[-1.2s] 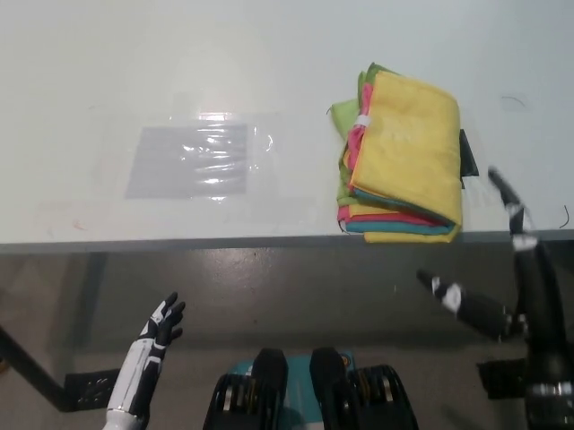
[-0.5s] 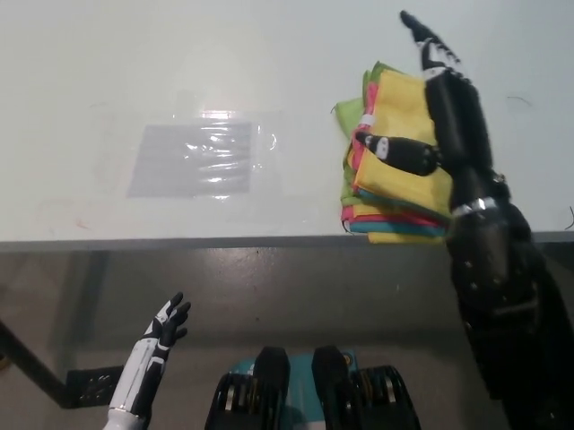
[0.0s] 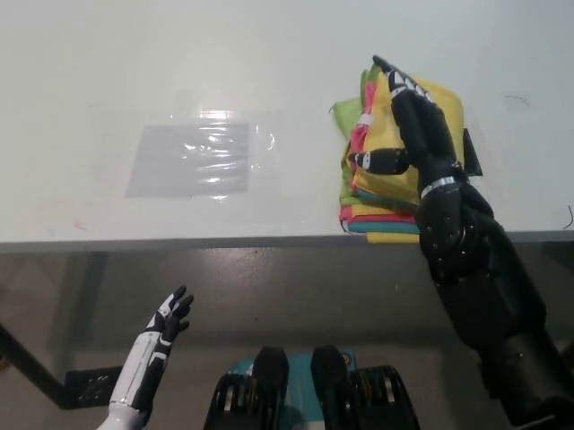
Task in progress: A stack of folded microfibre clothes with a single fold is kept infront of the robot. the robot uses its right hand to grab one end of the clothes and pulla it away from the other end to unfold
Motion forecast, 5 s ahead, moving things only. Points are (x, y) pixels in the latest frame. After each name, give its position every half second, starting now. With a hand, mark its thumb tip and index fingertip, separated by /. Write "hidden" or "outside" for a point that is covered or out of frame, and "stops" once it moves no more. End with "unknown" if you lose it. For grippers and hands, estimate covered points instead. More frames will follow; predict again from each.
stack of colourful microfibre cloths: (403, 158) (403, 158) (403, 158) (404, 160) (424, 164) (483, 180) (486, 187) stops
left robot hand: (187, 324)/(184, 288) (188, 318)/(186, 282) (191, 309)/(189, 273) (193, 301)/(190, 266) (191, 298)/(190, 262) (185, 302)/(185, 267) (179, 310)/(180, 276) (179, 311)/(180, 277) (181, 309)/(182, 275) (184, 304)/(186, 270) (186, 313)/(187, 280)
right robot hand: (351, 158)/(375, 57) (352, 183)/(384, 106) (367, 158)/(383, 125) (407, 127)/(409, 99) (457, 114)/(462, 87) outside outside outside outside (401, 323)/(460, 226) (394, 360)/(433, 269)

